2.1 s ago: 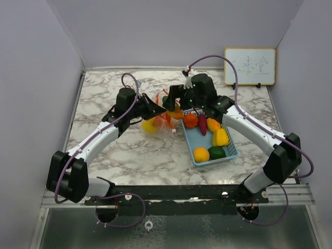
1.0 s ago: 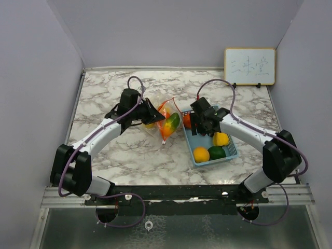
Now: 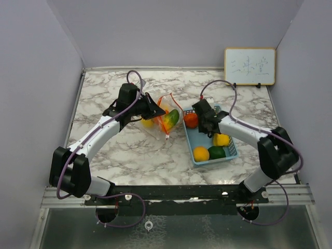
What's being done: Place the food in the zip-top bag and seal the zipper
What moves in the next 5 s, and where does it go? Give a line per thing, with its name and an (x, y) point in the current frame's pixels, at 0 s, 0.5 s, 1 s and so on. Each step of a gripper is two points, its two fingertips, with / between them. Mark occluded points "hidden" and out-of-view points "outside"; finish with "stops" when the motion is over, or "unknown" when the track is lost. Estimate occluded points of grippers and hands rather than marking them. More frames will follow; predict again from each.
zip bag with red zipper: (162, 116) (161, 116) (161, 116) (160, 117) (160, 116) (161, 115) (165, 105) (167, 101) (171, 105) (174, 108) (175, 107)
green and orange mango: (170, 120) (168, 121) (166, 122) (164, 123) (163, 124) (163, 123) (167, 116) (168, 113) (168, 115) (169, 117) (172, 116)
purple sweet potato: hidden hidden hidden (172, 111) (170, 113) (169, 114) (164, 107) (163, 103) (169, 103) (174, 103) hidden
yellow lemon: (148, 120) (147, 122) (146, 123) (146, 124) (145, 123) (148, 122) (166, 114) hidden hidden hidden hidden
smooth orange persimmon: (160, 118) (159, 119) (158, 121) (157, 122) (157, 122) (158, 120) (168, 106) (174, 102) (176, 106) (178, 109) hidden
long yellow fruit: (163, 110) hidden hidden hidden hidden hidden hidden (175, 96) (179, 99) (182, 103) (185, 101)
robot's left gripper: (165, 112)/(165, 112) (165, 110)/(165, 110) (164, 111)/(164, 111) (163, 111)/(163, 111) (164, 112)/(164, 112) (163, 112)/(164, 112) (160, 104)/(161, 104) (151, 96)/(151, 96) (168, 93)/(168, 93) (173, 101)/(173, 101) (175, 99)/(175, 99)
robot's right gripper: (203, 128)/(209, 127) (187, 113)/(192, 112) (172, 113)/(176, 112) (173, 118)/(177, 117) (167, 105)/(178, 103) (175, 112)/(185, 110) (178, 104)/(179, 104) (177, 103)/(178, 102) (173, 104)/(179, 96) (172, 129)/(175, 121) (166, 128)/(171, 117)

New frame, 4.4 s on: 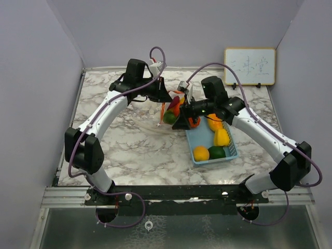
zip bag with red zipper: (174, 108) (175, 107) (175, 106) (170, 105) (161, 108) (159, 112) (159, 113) (160, 116) (160, 117) stops
green and orange mango: (169, 117) (171, 116) (174, 116) (164, 115) (154, 112) (152, 115) stops
purple sweet potato: (174, 103) hidden hidden (165, 104) hidden hidden hidden hidden hidden hidden hidden
yellow lemon: hidden hidden hidden (162, 119) (150, 120) (148, 125) (147, 124) (149, 127) stops
smooth orange persimmon: (178, 109) hidden hidden hidden (166, 117) (165, 121) (164, 122) (165, 124) stops
long yellow fruit: (182, 103) (185, 101) (188, 100) hidden hidden (166, 112) (165, 114) (167, 116) stops
robot's left gripper: (172, 100)/(173, 100) (175, 99)/(175, 99) (175, 100)/(176, 100) (133, 81)/(150, 86) (133, 104)/(145, 110) (138, 97)/(148, 104) (146, 99)/(147, 99) (147, 104)/(148, 104) (147, 105)/(148, 105) stops
robot's right gripper: (172, 127)/(176, 119) (166, 130)/(170, 119) (170, 118)/(171, 117) (165, 111)/(166, 110) (155, 102)/(155, 102) (152, 104)/(153, 104) (152, 106)/(152, 105) (151, 103)/(156, 92) (148, 109)/(148, 99) (146, 107)/(146, 104) (153, 104)/(153, 102)

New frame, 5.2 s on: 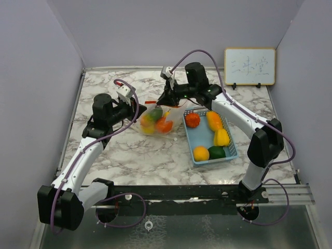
zip bag with red zipper: (159, 119) (158, 116) (158, 110) (161, 103) (158, 108) (159, 111) (160, 111) (161, 112) (161, 114) (160, 111) (143, 100)
green and orange mango: (151, 117) (149, 115) (149, 108) (152, 99) (149, 106) (149, 108) (150, 107) (151, 107) (152, 109) (150, 107) (131, 107)
purple sweet potato: hidden hidden hidden (165, 102) hidden hidden hidden (164, 105) hidden hidden (138, 94)
yellow lemon: (148, 127) (147, 126) (147, 119) (150, 111) (147, 113) (148, 116) (149, 114) (150, 113) (148, 114) (146, 112) (141, 112)
smooth orange persimmon: (164, 125) (162, 123) (161, 117) (162, 110) (159, 113) (157, 117) (158, 117) (160, 118) (162, 119) (159, 115) (145, 101)
long yellow fruit: (165, 117) (167, 123) (167, 120) (169, 117) (168, 116) (167, 120) (168, 121) (170, 121) (172, 121) (170, 117) (153, 95)
robot's left gripper: (146, 107)/(146, 107) (140, 104)/(140, 104) (126, 92)/(126, 92) (121, 85)/(121, 85) (151, 88)/(156, 97) (158, 95)/(163, 104) (160, 90)/(164, 100) (168, 96)/(170, 107) (172, 102)/(172, 102) (166, 98)/(167, 98) (137, 79)/(138, 79)
robot's right gripper: (158, 102)/(158, 101) (165, 98)/(165, 97) (179, 93)/(180, 92) (183, 89)/(184, 88) (174, 96)/(175, 95) (172, 101)/(173, 100) (174, 102)/(175, 101) (175, 104)/(175, 103) (175, 103)/(176, 102) (180, 101)/(181, 99) (172, 96)/(184, 82)

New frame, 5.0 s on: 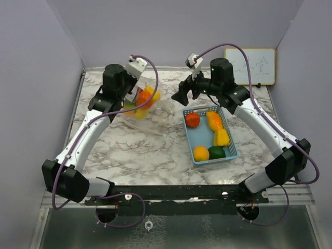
zip bag with red zipper: (141, 100) hidden (105, 140) stops
zip bag with white zipper: (151, 117) (146, 115) (146, 117) (147, 108) (150, 85) (150, 91) (150, 92) (158, 93) (158, 92) (160, 97) (160, 100)
green and orange mango: (129, 107) hidden (101, 149) stops
purple sweet potato: (138, 94) hidden (101, 129) (101, 129) (101, 129) hidden hidden hidden hidden hidden hidden
yellow lemon: (140, 112) hidden hidden hidden hidden (81, 141) (81, 141) (81, 141) hidden hidden hidden
smooth orange persimmon: (144, 100) hidden (105, 135) stops
long yellow fruit: (152, 93) hidden hidden hidden hidden hidden hidden (92, 125) (92, 125) hidden hidden
robot's left gripper: (130, 77)/(130, 77) (91, 104)/(100, 103) (99, 97)/(119, 95) (107, 97)/(123, 95) (122, 96)/(133, 92) (134, 92)/(140, 86) (144, 93)/(146, 91) (146, 98)/(146, 97) (147, 92)/(150, 89) (152, 92)/(155, 89) (149, 93)/(149, 93)
robot's right gripper: (172, 97)/(183, 83) (152, 126)/(159, 114) (150, 138)/(156, 128) (159, 127)/(160, 126) (158, 94)/(159, 94) (154, 103)/(155, 102) (153, 102)/(154, 102) (156, 97)/(157, 97) (156, 99)/(157, 98) (154, 101)/(155, 100) (165, 98)/(166, 98)

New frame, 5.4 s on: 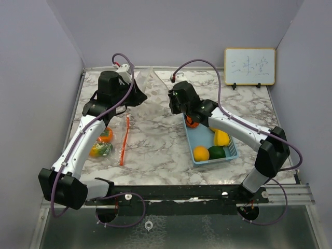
zip bag with white zipper: (150, 95) (149, 106) (152, 111) (154, 115) (153, 114) (147, 112) (149, 122) stops
small red-orange pumpkin: (192, 120) (192, 120) (192, 120) (192, 120) (192, 120) (192, 120) (192, 120) (189, 119) (174, 116) (159, 119) (143, 132)
robot's left gripper: (146, 96)/(146, 96) (147, 105)/(148, 105) (140, 105)/(140, 105) (138, 108)/(138, 108) (137, 107)/(138, 107) (137, 102)/(138, 102) (146, 109)/(147, 109) (150, 109)/(150, 109) (153, 110)/(153, 110) stops
robot's right gripper: (171, 104)/(174, 104) (156, 110)/(168, 104) (169, 108)/(181, 103) (165, 116)/(178, 108) (170, 95)/(186, 87) (191, 113)/(209, 110) (187, 119)/(203, 117) (190, 119)/(200, 117) (173, 105)/(181, 101) (162, 114)/(174, 109) (194, 109)/(212, 106)

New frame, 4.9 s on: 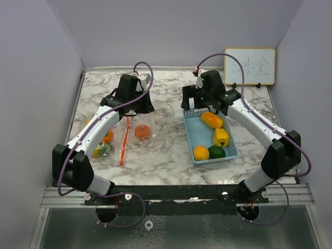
oblong yellow-orange papaya: (211, 120) (209, 122) (192, 107) (175, 105) (157, 124) stops
yellow bell pepper: (221, 137) (221, 137) (221, 135) (221, 134) (221, 134) (221, 134) (220, 134) (214, 130) (190, 103) (170, 116) (163, 124)
round orange: (201, 154) (201, 154) (199, 149) stops
robot's right gripper: (183, 106)/(200, 102) (202, 125)/(219, 118) (202, 121)/(212, 117) (164, 107)/(171, 105) (161, 110)/(175, 109) (195, 119)/(214, 119) (210, 133)/(229, 133) (209, 132)/(221, 131) (198, 110)/(211, 109) (167, 113)/(177, 112) (175, 113)/(192, 110)

